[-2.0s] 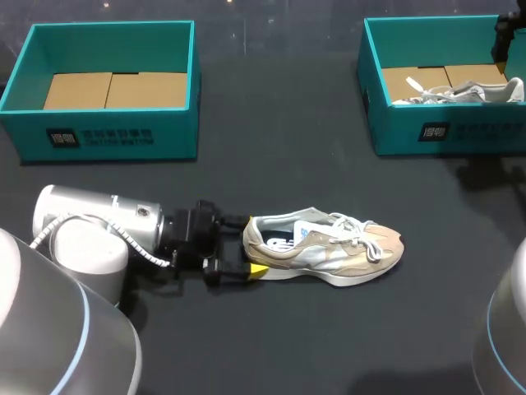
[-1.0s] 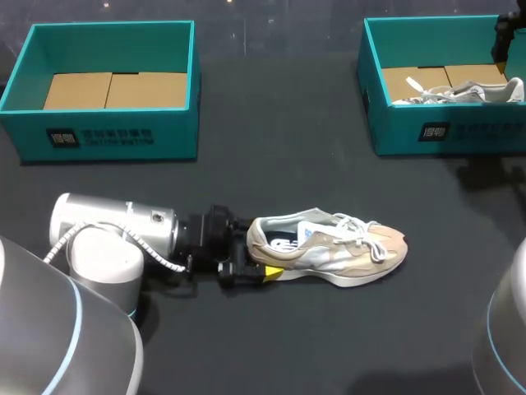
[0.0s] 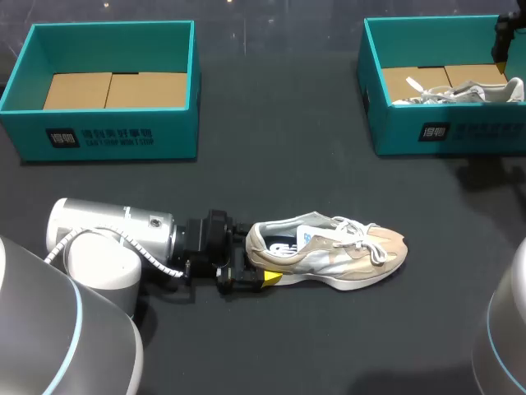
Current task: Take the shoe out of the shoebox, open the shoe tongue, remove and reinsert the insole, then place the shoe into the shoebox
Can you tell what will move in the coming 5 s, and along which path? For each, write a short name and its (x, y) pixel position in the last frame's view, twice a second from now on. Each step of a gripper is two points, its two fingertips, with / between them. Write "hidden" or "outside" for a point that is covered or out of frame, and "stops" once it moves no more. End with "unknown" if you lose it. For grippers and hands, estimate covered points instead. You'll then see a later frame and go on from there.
robot's right gripper: (501, 72)/outside (501, 72)/outside (481, 76)/outside (410, 128)/(462, 125) (396, 141)/(449, 137) (361, 166)/(416, 163) (332, 181)/(388, 174) (301, 218)/(354, 213) (290, 220)/(340, 214) (283, 235)/(331, 226) (277, 242)/(323, 231)

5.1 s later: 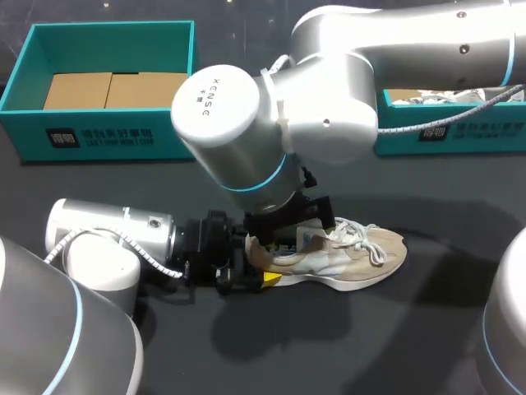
robot's right gripper: (278, 244)/(323, 232) (294, 249)/(336, 234) (307, 248)/(347, 232) (315, 243)/(344, 230) (333, 229)/(335, 228) (366, 224)/(367, 224) (376, 229)/(378, 229) (391, 240)/(393, 240) (393, 229)/(416, 229) (388, 189)/(411, 184) (350, 168)/(350, 168)

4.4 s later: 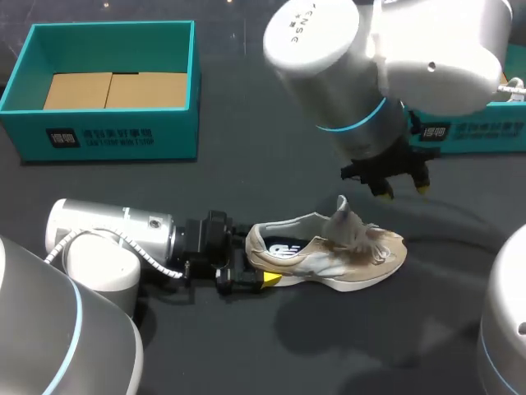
robot's right gripper: (393, 198)/(418, 193) (361, 168)/(361, 168) (336, 170)/(336, 170) (303, 212)/(303, 212) (305, 213)/(305, 213) (287, 225)/(287, 225) (280, 231)/(280, 231) (283, 236)/(283, 236) (287, 241)/(287, 241) (294, 249)/(294, 248) (312, 251)/(314, 242)

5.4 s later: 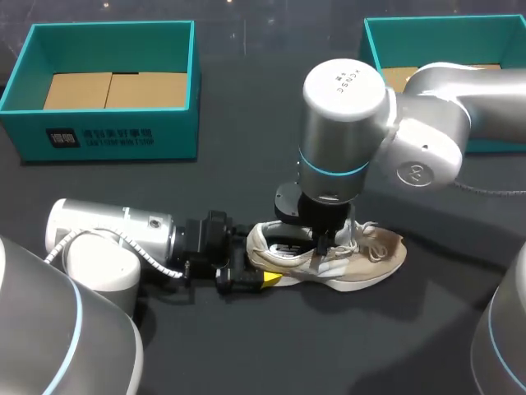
black insole with white logo: (326, 258) (326, 258) (326, 258) (324, 256) (319, 251) (314, 246) (310, 242) stops
robot's right gripper: (319, 259)/(321, 242) (316, 262)/(316, 251) (315, 264)/(315, 262) (319, 258)/(319, 256) (326, 245)/(326, 243) (310, 236)/(309, 234) (301, 239)/(297, 226) (298, 237)/(294, 220) (286, 238)/(283, 226) (286, 246)/(282, 236) (288, 245)/(284, 238)

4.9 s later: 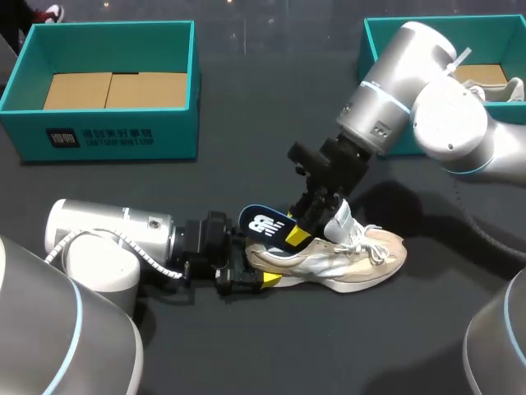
black insole with white logo: (308, 242) (309, 242) (289, 235) (285, 225) (277, 187) (291, 165) (323, 156) (356, 152) (379, 163) (394, 181) (407, 202)
robot's right gripper: (289, 245)/(285, 237) (282, 244)/(279, 239) (260, 238)/(260, 236) (257, 234)/(256, 232) (258, 192)/(256, 190) (262, 174)/(260, 172) (319, 149)/(317, 147) (343, 141)/(341, 139) (369, 159)/(367, 157) (375, 169)/(373, 167) (395, 194)/(393, 192)

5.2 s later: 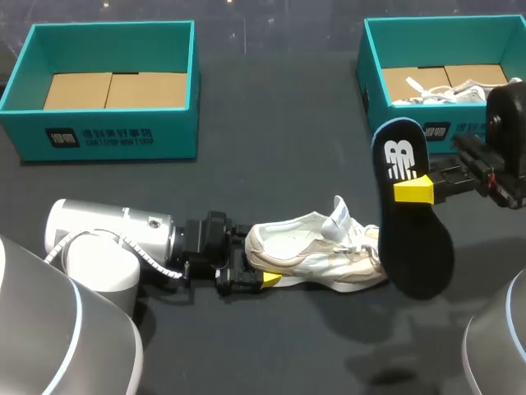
black insole with white logo: (412, 211) (395, 223) (368, 241) (368, 246) (368, 250) stops
robot's left gripper: (277, 243)/(280, 277) (277, 243)/(280, 277) (277, 243)/(280, 277) (277, 243)/(280, 277) (274, 242)/(276, 278) (261, 239)/(263, 275) (244, 232)/(245, 270) (243, 228)/(243, 266) (250, 217)/(246, 256) (251, 218)/(248, 258) (261, 213)/(257, 252)
robot's right gripper: (393, 193)/(392, 191) (376, 205)/(375, 203) (354, 223)/(353, 221) (349, 232)/(348, 230) stops

